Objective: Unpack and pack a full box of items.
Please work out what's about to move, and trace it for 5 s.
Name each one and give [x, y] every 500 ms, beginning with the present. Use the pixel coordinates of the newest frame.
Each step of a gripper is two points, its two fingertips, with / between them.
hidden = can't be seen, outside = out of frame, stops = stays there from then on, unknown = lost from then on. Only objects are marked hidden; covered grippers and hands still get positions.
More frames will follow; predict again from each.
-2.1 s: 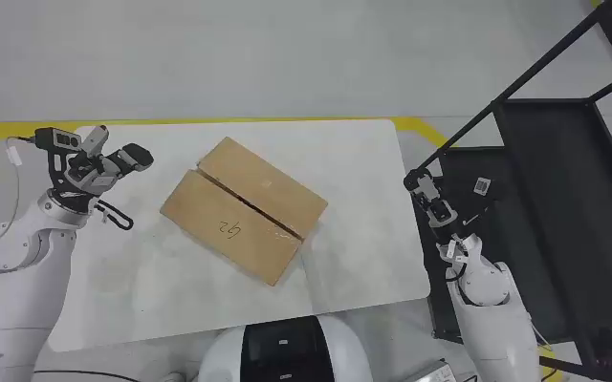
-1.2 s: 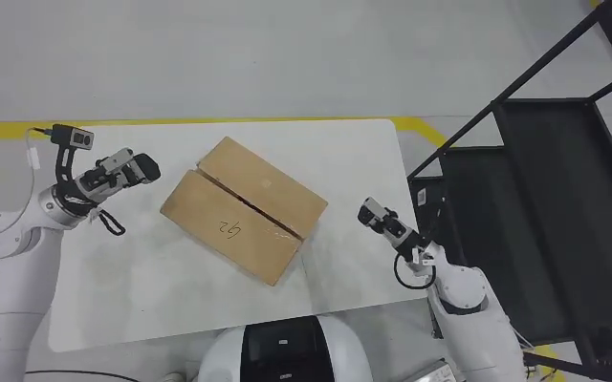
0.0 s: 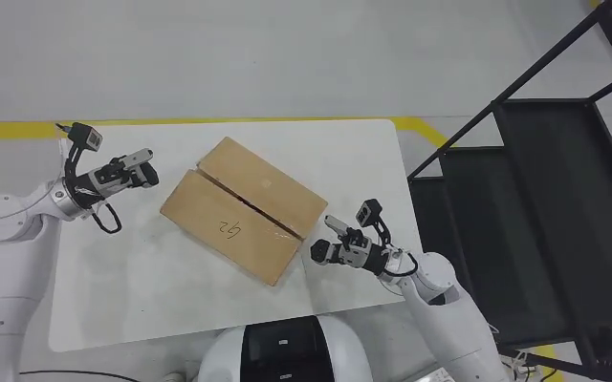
robot's left gripper: [160, 169]/[148, 153] [161, 177]/[146, 162] [159, 178]/[138, 165] [164, 188]/[141, 178] [170, 192]/[149, 183] [148, 181]/[116, 171] [139, 178]/[102, 168] [131, 177]/[90, 169] [126, 179]/[82, 171] stops
robot's right gripper: [327, 216]/[312, 250] [321, 206]/[305, 239] [351, 172]/[311, 208] [363, 136]/[336, 160] [338, 150]/[334, 173] [313, 191]/[312, 202] [289, 225]/[294, 230] [241, 285]/[252, 281] [228, 308]/[253, 299] [240, 291]/[267, 286] [238, 296]/[258, 294]

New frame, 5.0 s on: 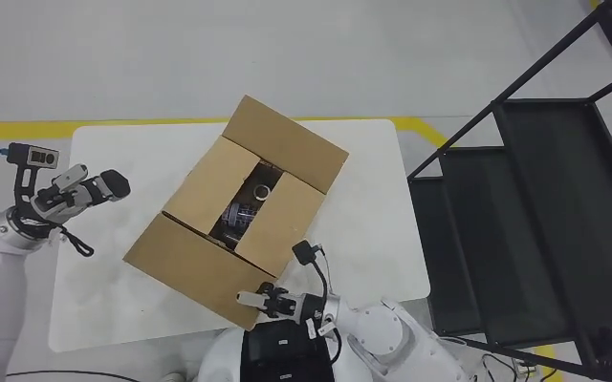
brown cardboard box: [243, 208] [244, 201] [247, 190] stops
white tape roll: [262, 192] [259, 187] [254, 178] stops
shiny metal cylinder: [236, 238] [241, 233] [249, 226] [249, 226] [249, 226] hidden hidden hidden hidden hidden hidden
robot's left gripper: [129, 177]/[79, 169] [124, 180]/[74, 171] [129, 178]/[79, 168] [132, 181]/[80, 170] [142, 189]/[91, 181] [140, 184]/[91, 172] [127, 183]/[74, 169] [118, 177]/[57, 163] [94, 165]/[6, 152] [144, 166]/[101, 141] [151, 175]/[127, 150]
robot's right gripper: [238, 296]/[258, 294] [224, 298]/[254, 298] [261, 254]/[284, 266] [251, 253]/[266, 258] [230, 213]/[254, 221] [230, 211]/[255, 221] [207, 198]/[238, 212] [161, 211]/[195, 212] [102, 221]/[149, 219] [102, 222]/[149, 221] [188, 215]/[217, 214]

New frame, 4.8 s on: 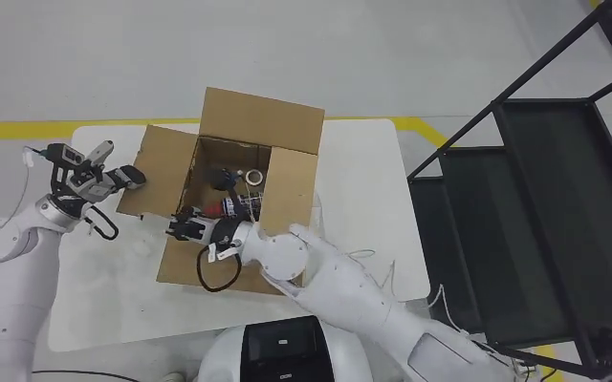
robot's left gripper: [143, 169]/[107, 143] [170, 189]/[163, 168] [165, 204]/[151, 186] [203, 184]/[182, 177] [259, 185]/[269, 178] [257, 177]/[270, 171] [275, 182]/[293, 172] [303, 184]/[308, 179] [273, 166]/[264, 159] [202, 183]/[169, 182] [165, 186]/[113, 185]
robot's right gripper: [141, 217]/[180, 217] [247, 217]/[260, 217] [264, 220]/[272, 217] [281, 224]/[278, 223] [304, 220]/[297, 223] [297, 222]/[293, 226] [281, 230]/[282, 235] [261, 252]/[267, 251] [335, 206]/[334, 215] [345, 191]/[345, 216] [326, 180]/[333, 197]

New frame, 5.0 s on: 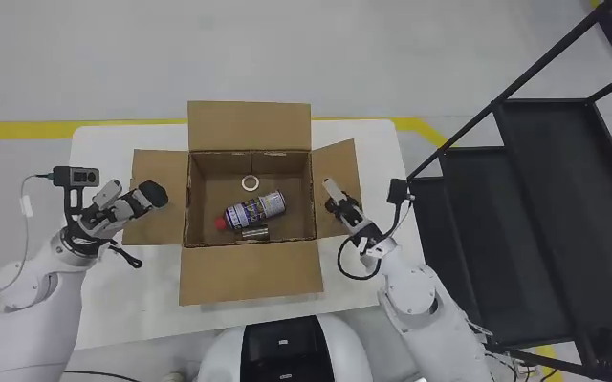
robot's left gripper: [165, 186]/[113, 185] [153, 190]/[97, 188] stops
robot's right gripper: [326, 180]/[333, 197] [224, 198]/[274, 198] [219, 200]/[272, 196] [219, 200]/[272, 196] [219, 200]/[272, 196] [219, 200]/[272, 196] [219, 212]/[270, 191] [226, 210]/[277, 192] [221, 197]/[264, 185] [240, 186]/[263, 183] [244, 184]/[265, 182]

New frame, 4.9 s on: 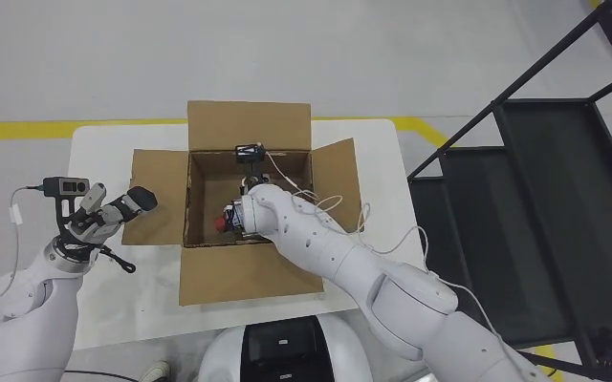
robot's right gripper: [245, 183]/[263, 181] [247, 185]/[263, 183] [243, 187]/[261, 186] [247, 184]/[247, 184] [243, 183]/[249, 183] [244, 183]/[261, 182] [242, 183]/[261, 182] [240, 185]/[262, 184] [247, 184]/[248, 184] [237, 180]/[238, 180] [215, 184]/[262, 178]

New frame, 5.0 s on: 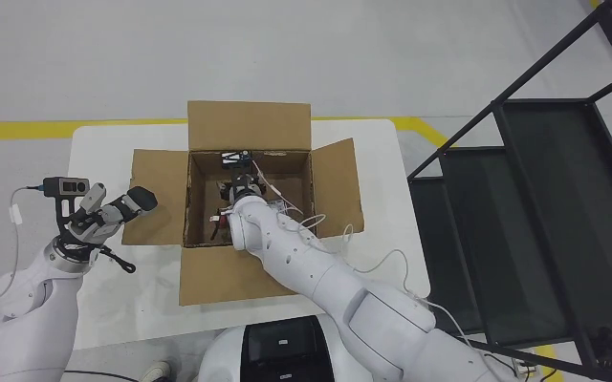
robot's right gripper: [215, 184]/[262, 178] [223, 182]/[273, 176] [240, 177]/[267, 174] [241, 182]/[264, 178] [247, 183]/[255, 182] [251, 177]/[252, 177] [241, 182]/[258, 180] [243, 183]/[255, 181] [245, 176]/[246, 176] [233, 175]/[234, 174] [230, 186]/[234, 185]

